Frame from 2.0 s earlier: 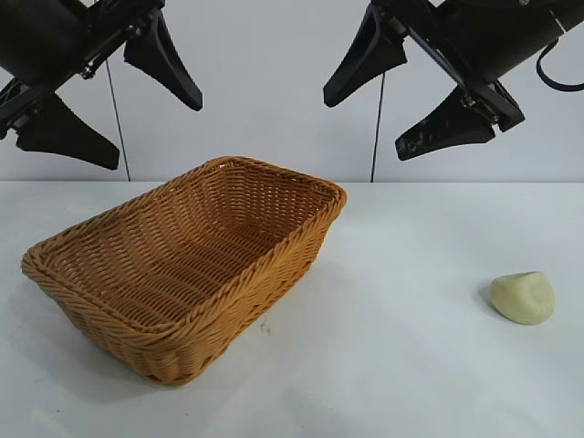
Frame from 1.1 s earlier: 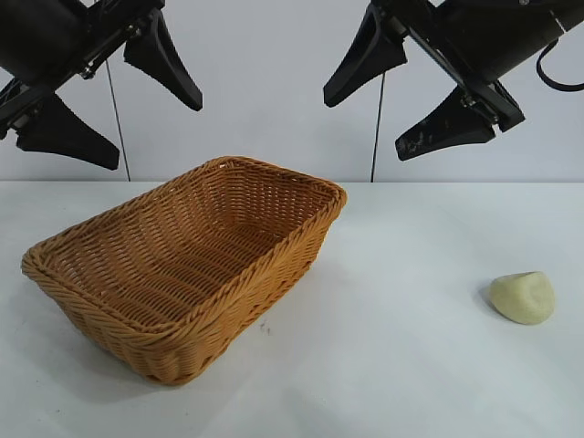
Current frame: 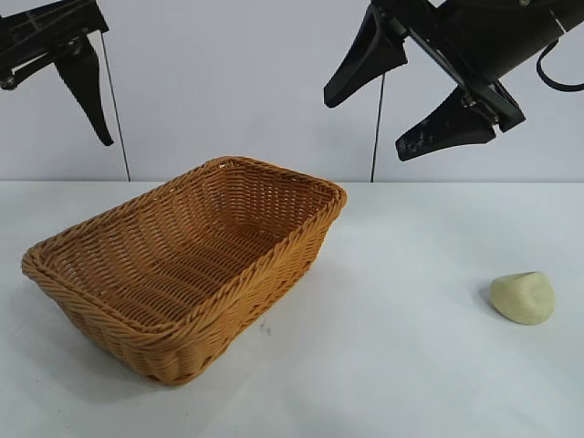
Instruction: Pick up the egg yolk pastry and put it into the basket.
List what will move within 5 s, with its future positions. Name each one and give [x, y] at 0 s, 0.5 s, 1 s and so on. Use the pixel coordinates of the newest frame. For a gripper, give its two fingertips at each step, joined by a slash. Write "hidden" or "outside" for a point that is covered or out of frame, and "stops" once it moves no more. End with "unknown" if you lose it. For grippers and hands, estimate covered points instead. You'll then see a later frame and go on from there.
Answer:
wicker basket: [186, 264] [186, 264] [186, 264] [188, 263] [191, 261] [202, 254] [232, 239] [239, 254] [239, 257] [239, 259] [254, 272]
robot's left gripper: outside/[84, 146] [17, 263]/[99, 215] [56, 323]/[126, 276] [74, 358]/[140, 310] [87, 348]/[123, 322] [75, 315]/[89, 305] [99, 248]/[112, 243] [102, 266]/[115, 262] [109, 265]/[123, 262] [109, 261]/[121, 258] [126, 285]/[138, 282]

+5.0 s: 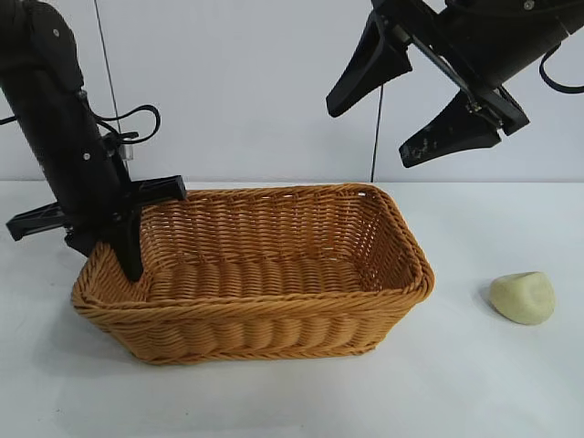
robot's left gripper: [126, 285]/[138, 282] [133, 267]/[149, 264] [127, 203]/[181, 192] [87, 138]/[140, 139] outside/[38, 136] outside outside stops
robot's right gripper: [348, 127]/[394, 160] [348, 127]/[394, 160] [348, 127]/[394, 160] [348, 129]/[394, 162] [348, 129]/[394, 162] [348, 130]/[394, 163] [348, 130]/[394, 163] [355, 136]/[401, 166] [468, 181]/[525, 198] [518, 215]/[576, 233] [503, 304]/[559, 321]

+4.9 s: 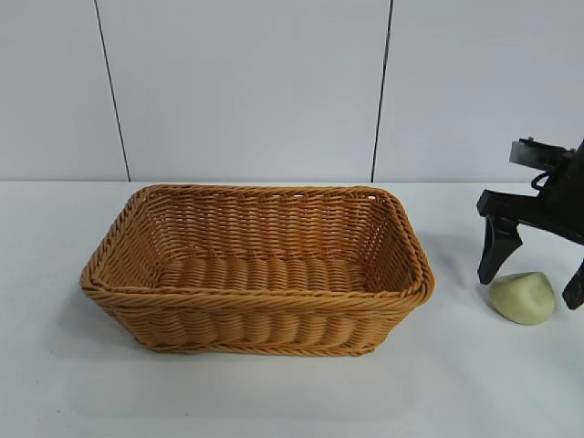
pale yellow egg yolk pastry: [523, 297] [526, 295] [538, 196] [454, 142] [299, 178] [268, 260] [269, 274] stops
robot's right gripper: [504, 294]/[560, 311] [524, 312]/[535, 315] [535, 215]/[542, 217] [447, 153]/[453, 154] [292, 183]/[298, 183] [260, 268]/[269, 268] [254, 226]/[304, 221] [341, 158]/[390, 149] [481, 144]/[534, 144] [505, 151]/[559, 154] outside

